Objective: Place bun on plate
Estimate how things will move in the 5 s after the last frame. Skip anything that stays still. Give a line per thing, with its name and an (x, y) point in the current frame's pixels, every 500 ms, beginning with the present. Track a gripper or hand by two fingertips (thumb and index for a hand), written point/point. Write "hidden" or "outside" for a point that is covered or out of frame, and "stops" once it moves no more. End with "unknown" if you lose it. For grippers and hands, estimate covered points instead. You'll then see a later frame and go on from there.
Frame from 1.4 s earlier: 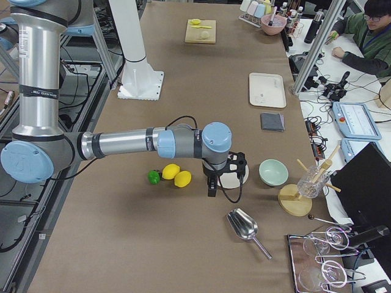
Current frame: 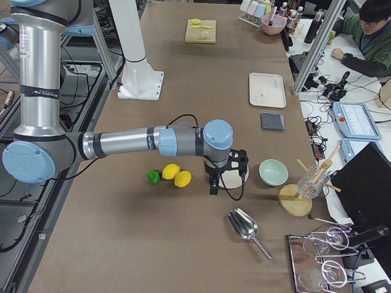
round cream plate: (229, 172) (229, 172) (229, 172) (229, 172) (229, 172) (229, 172) (229, 172) (228, 170) (227, 165) (227, 155) (227, 134)
human hand on the right: (335, 50)/(332, 53) (338, 49)/(335, 51) (341, 47)/(338, 50) stops
robot's right gripper: (214, 169)/(214, 190) (215, 169)/(215, 190) (216, 168)/(216, 189) (218, 163)/(219, 183) (224, 169)/(225, 189) (226, 179)/(227, 197) (222, 179)/(223, 196) (221, 181)/(221, 195) (222, 184)/(222, 187) (227, 173)/(227, 173) (230, 151)/(230, 151)

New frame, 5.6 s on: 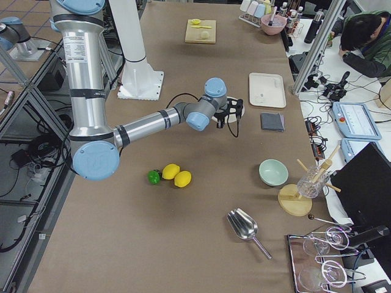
round cream plate: (227, 110) (222, 100) (217, 90) (211, 81) (213, 83) stops
pale round bun: (205, 35) (205, 35) (205, 35) (205, 35) (205, 35) (205, 35) (205, 35) (205, 35) (206, 35) (210, 34) (213, 34)
robot's left gripper: outside (224, 3)/(222, 7) (223, 11)/(222, 15) (221, 17)/(220, 22) (219, 20)/(218, 25) (214, 23)/(213, 28) (208, 27)/(207, 33) (206, 30)/(205, 35) (206, 33)/(205, 35) (207, 33)/(206, 34) (212, 31)/(211, 33)
robot's right gripper: (223, 123)/(223, 124) (216, 106)/(216, 107) (208, 93)/(207, 94) (208, 90)/(208, 90) (210, 91)/(210, 92) (215, 88)/(212, 95) (222, 83)/(218, 94) (225, 81)/(220, 93) (228, 84)/(223, 96) (234, 98)/(231, 111) (235, 125)/(234, 140)

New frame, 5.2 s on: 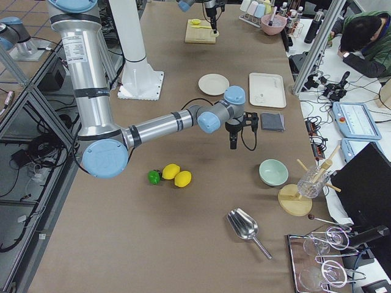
pale round bun: (214, 34) (217, 46) (217, 60) (212, 74) (211, 82) stops
robot's left gripper: (215, 32)/(215, 34) (223, 40)/(223, 42) (218, 59)/(218, 61) (213, 72)/(214, 75) (212, 80)/(212, 83) (210, 81)/(210, 85) (216, 72)/(216, 79) (228, 44)/(229, 51) (236, 17)/(236, 24) outside/(234, 4) outside
robot's right gripper: (233, 134)/(233, 149) (226, 156)/(228, 173) (216, 179)/(217, 198) (213, 185)/(212, 206) (213, 184)/(212, 206) (212, 185)/(211, 207) (213, 184)/(213, 205) (214, 183)/(214, 204) (216, 176)/(216, 196) (215, 170)/(215, 190) (216, 169)/(215, 190)

